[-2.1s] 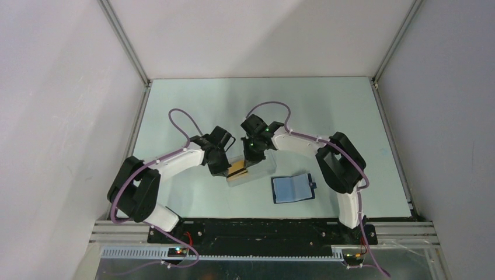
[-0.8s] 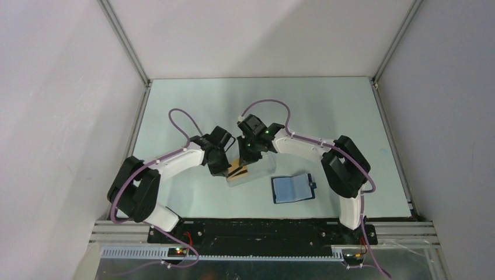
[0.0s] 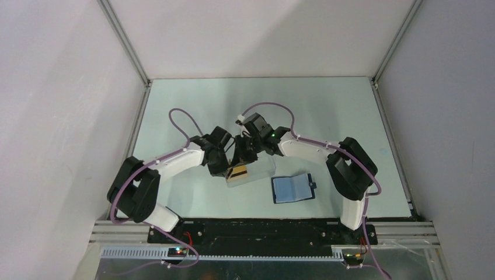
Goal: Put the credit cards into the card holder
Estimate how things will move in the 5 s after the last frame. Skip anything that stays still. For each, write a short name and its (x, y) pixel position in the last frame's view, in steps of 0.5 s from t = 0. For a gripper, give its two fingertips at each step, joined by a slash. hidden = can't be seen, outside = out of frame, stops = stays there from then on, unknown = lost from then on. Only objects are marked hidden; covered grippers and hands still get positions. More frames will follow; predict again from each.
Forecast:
gold credit card with black stripe: (233, 168) (233, 168) (234, 168) (239, 156) (247, 166) (254, 183) (255, 180) (251, 163) (252, 152) (257, 147) (263, 153)
robot's left gripper: (226, 175)/(226, 175) (226, 175)/(226, 175) (226, 175)/(226, 175) (215, 169)/(233, 162) (222, 157)/(240, 159) (245, 176)/(252, 183) (253, 188)/(253, 189) (252, 170)/(252, 170) (253, 150)/(253, 150) (256, 150)/(256, 150) (258, 156)/(259, 155)
robot's right gripper: (232, 165)/(233, 165) (229, 167)/(234, 167) (231, 171)/(232, 171) (241, 160)/(241, 160) (259, 163)/(259, 163) (263, 186)/(263, 186) (261, 185)/(261, 185) (264, 164)/(275, 160) (264, 153)/(266, 154) (257, 148)/(257, 149) (265, 148)/(265, 148)

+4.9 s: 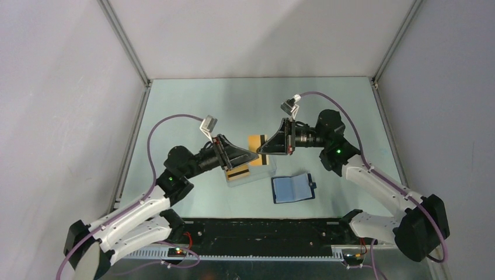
gold credit card with black stripe: (258, 150) (280, 162) (301, 174) (301, 179) (300, 180) (299, 179) (297, 180) (294, 180) (291, 183) (289, 187) (289, 190)
robot's left gripper: (258, 154)/(258, 154) (260, 176)/(266, 174) (264, 187)/(266, 187) (260, 183)/(261, 183) (263, 180)/(265, 179) (269, 182)/(269, 182) stops
robot's right gripper: (258, 150)/(258, 150) (296, 152)/(296, 152) (302, 175)/(302, 175) (301, 180)/(301, 180) (299, 182)/(299, 182) (298, 180)/(298, 180) (298, 181)/(298, 181) (294, 180)/(294, 180) (291, 185)/(291, 185) (289, 187)/(289, 187) (290, 192)/(290, 192)

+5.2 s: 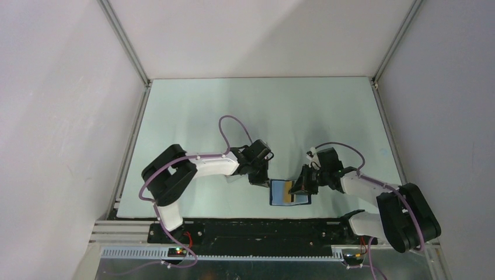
gold credit card with black stripe: (289, 192) (287, 193) (285, 194) (281, 194) (280, 195) (281, 195) (282, 195) (280, 195) (269, 193) stops
dark card holder with blue sleeves: (290, 192) (290, 194) (290, 193) (286, 193) (285, 194) (285, 194) (286, 194) (285, 194) (279, 193) stops
robot's left gripper: (269, 185)/(269, 185) (269, 185)/(269, 185) (269, 185)/(269, 185) (262, 186)/(262, 186) (259, 189)/(259, 189) (258, 192)/(258, 192) (258, 193)/(258, 193) (261, 193)/(261, 193) (262, 194)/(262, 194) (250, 190)/(260, 189) (260, 186)/(265, 185)
robot's right gripper: (289, 192)/(289, 192) (285, 194)/(288, 195) (282, 191)/(291, 195) (268, 191)/(279, 194) (264, 194)/(279, 196) (268, 197)/(285, 195) (269, 192)/(289, 190) (272, 196)/(286, 195) (270, 196)/(276, 195) (269, 194)/(282, 194) (283, 190)/(284, 190)

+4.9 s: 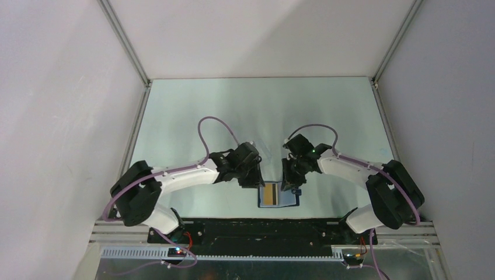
robot's left gripper: (259, 186)/(264, 185) (264, 188)/(271, 187) (262, 189)/(271, 187) (266, 189)/(273, 188) (274, 185)/(279, 184) (281, 187)/(286, 186) (285, 190)/(293, 188) (289, 194)/(300, 192) (288, 186)/(300, 184) (255, 171)/(265, 166) (214, 172)/(225, 166)
robot's right gripper: (282, 189)/(283, 189) (287, 194)/(287, 194) (287, 194)/(287, 194) (286, 195)/(286, 195) (284, 196)/(284, 196) (284, 195)/(284, 195) (294, 186)/(294, 186) (301, 183)/(301, 183) (300, 181)/(302, 182) (282, 168)/(291, 169) (247, 151)/(256, 151)

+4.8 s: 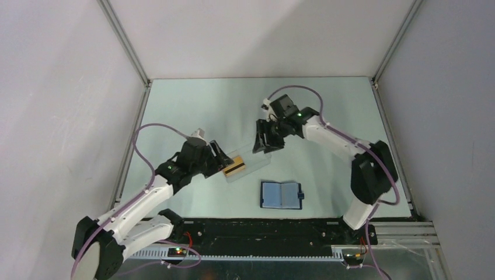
robot's left gripper: (221, 167)/(232, 161) (213, 171)/(222, 168) stops
robot's right gripper: (254, 151)/(264, 152) (245, 158)/(255, 158) (240, 160)/(247, 160) (235, 164)/(239, 164) (236, 164)/(243, 164) (240, 162)/(246, 162) (243, 164)/(243, 164) (243, 165)/(243, 165) (244, 165)/(244, 165) (241, 163)/(242, 163) (236, 163)/(242, 162)

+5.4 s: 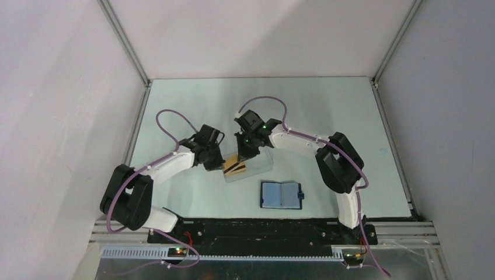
gold credit card with black stripe: (233, 163) (238, 163) (252, 163) (254, 162) (253, 161) (256, 161) (260, 161) stops
robot's left gripper: (223, 167)/(223, 167) (224, 167)/(224, 167) (225, 166)/(225, 166) (225, 166)/(225, 166) (225, 166)/(225, 166) (225, 166)/(225, 166) (225, 166)/(225, 166) (227, 165)/(227, 165) (220, 165)/(230, 162) (237, 156)/(248, 153) (249, 164)/(255, 162)
robot's right gripper: (239, 161)/(239, 161) (225, 162)/(232, 162) (237, 161)/(249, 160) (244, 166)/(261, 161) (243, 166)/(258, 161) (245, 164)/(259, 157) (252, 161)/(261, 157) (257, 160)/(266, 154) (258, 149)/(276, 143) (273, 151)/(286, 152) (271, 152)/(274, 153)

